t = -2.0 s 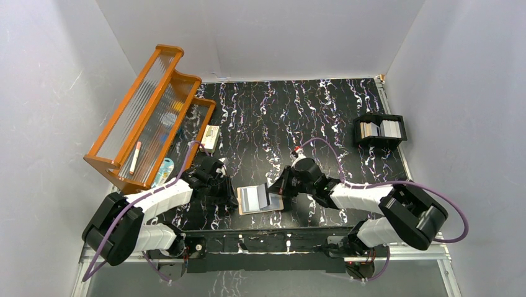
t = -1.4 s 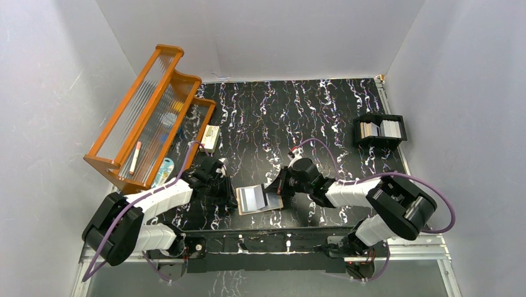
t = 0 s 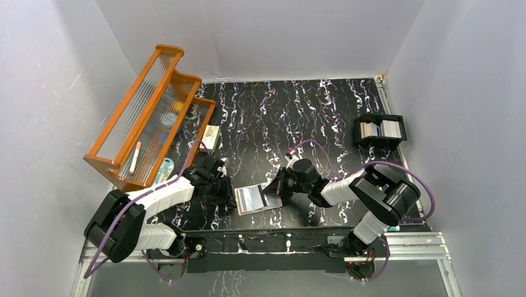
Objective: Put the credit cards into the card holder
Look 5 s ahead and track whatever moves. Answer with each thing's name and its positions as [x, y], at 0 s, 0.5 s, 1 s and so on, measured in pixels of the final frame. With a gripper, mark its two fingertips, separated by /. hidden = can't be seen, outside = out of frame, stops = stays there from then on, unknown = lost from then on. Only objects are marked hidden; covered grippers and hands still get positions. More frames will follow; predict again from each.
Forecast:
robot's left gripper: [235, 204]/[236, 203] [235, 204]/[236, 204] [235, 204]/[236, 204] [235, 203]/[237, 203] [236, 203]/[237, 203] [237, 201]/[239, 201] [237, 201]/[238, 201] [238, 201]/[239, 201] [238, 201]/[239, 201] [235, 199]/[242, 197] [235, 198]/[244, 196]
robot's right gripper: [263, 191]/[263, 191] [262, 189]/[262, 189] [260, 186]/[260, 186] [261, 188]/[261, 188] [256, 190]/[256, 190] [256, 192]/[259, 192] [252, 193]/[257, 193] [256, 195]/[263, 196] [251, 199]/[258, 199] [256, 192]/[266, 192] [277, 189]/[287, 190]

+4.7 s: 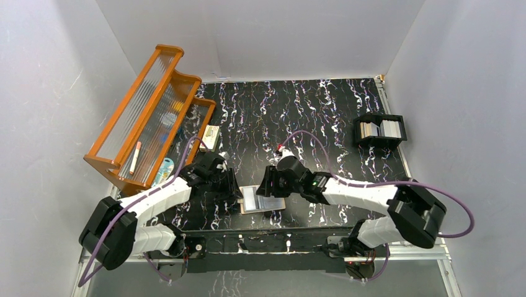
robot's left gripper: [235, 198]/[242, 196] [235, 198]/[245, 196] [242, 199]/[243, 198] [248, 196]/[249, 196] [256, 191]/[257, 191] [262, 191]/[263, 191] [259, 195]/[260, 194] [246, 199]/[254, 196] [242, 200]/[250, 198] [240, 200]/[247, 198] [239, 200]/[246, 198]
robot's right gripper: [257, 192]/[267, 192] [278, 190]/[288, 191] [274, 194]/[282, 195] [268, 190]/[274, 193] [264, 194]/[269, 196] [268, 192]/[273, 194] [266, 194]/[270, 195] [264, 196]/[267, 197] [266, 193]/[270, 195] [260, 189]/[266, 188] [264, 192]/[271, 191]

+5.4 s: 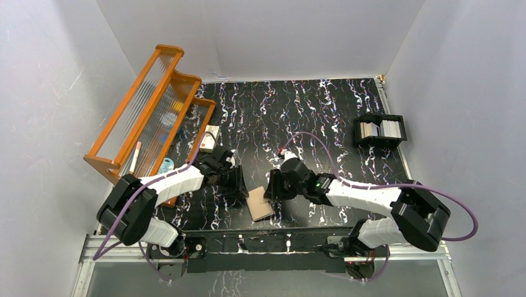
tan card holder: [259, 204] [259, 203] [260, 201] [261, 199] [261, 197] [263, 188] [263, 181] [263, 178] [263, 177] [265, 175] [260, 181]
robot's left gripper: [242, 196]/[248, 195] [247, 191]/[253, 189] [245, 198]/[252, 196] [238, 205]/[251, 199] [244, 203]/[255, 195] [253, 201]/[258, 198] [258, 189]/[259, 188] [258, 184]/[259, 183] [257, 182]/[258, 181] [257, 179]/[258, 178] [260, 178]/[261, 177]
robot's right gripper: [265, 195]/[273, 194] [266, 197]/[271, 188] [270, 207]/[273, 197] [270, 200]/[270, 200] [270, 200]/[270, 200] [270, 200]/[270, 200] [281, 197]/[283, 196] [271, 186]/[278, 176] [270, 187]/[276, 174] [266, 199]/[269, 183] [263, 185]/[264, 179]

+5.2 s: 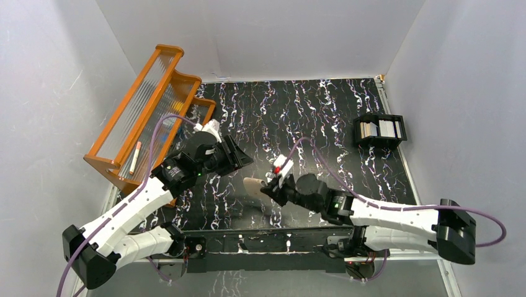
tan card holder: [255, 188] [258, 196] [259, 199] [258, 195] [257, 194] [257, 194] [257, 194] [259, 194] stops
robot's left gripper: [242, 165]/[252, 160] [239, 181]/[249, 180] [241, 202]/[248, 201] [248, 198]/[253, 198] [242, 195]/[250, 194] [242, 195]/[250, 194] [243, 194]/[250, 194] [245, 196]/[251, 195] [248, 195]/[254, 194] stops
robot's right gripper: [263, 186]/[263, 186] [267, 193]/[267, 193] [260, 188]/[263, 189] [265, 170]/[277, 172] [263, 188]/[275, 192] [262, 189]/[273, 192] [276, 197]/[282, 198] [275, 196]/[280, 197] [271, 192]/[276, 193] stops

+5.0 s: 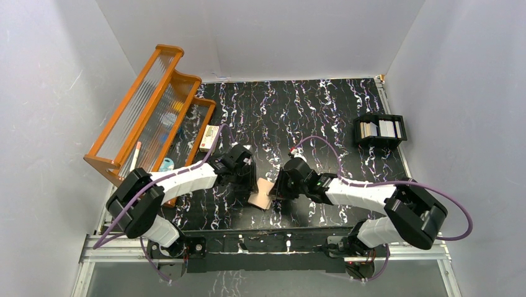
robot's right gripper: [270, 193]/[275, 193] [268, 192]/[272, 193] [266, 188]/[274, 188] [266, 189]/[272, 188] [263, 190]/[265, 189] [273, 185]/[277, 186] [277, 191]/[281, 193] [273, 190]/[276, 192] stops

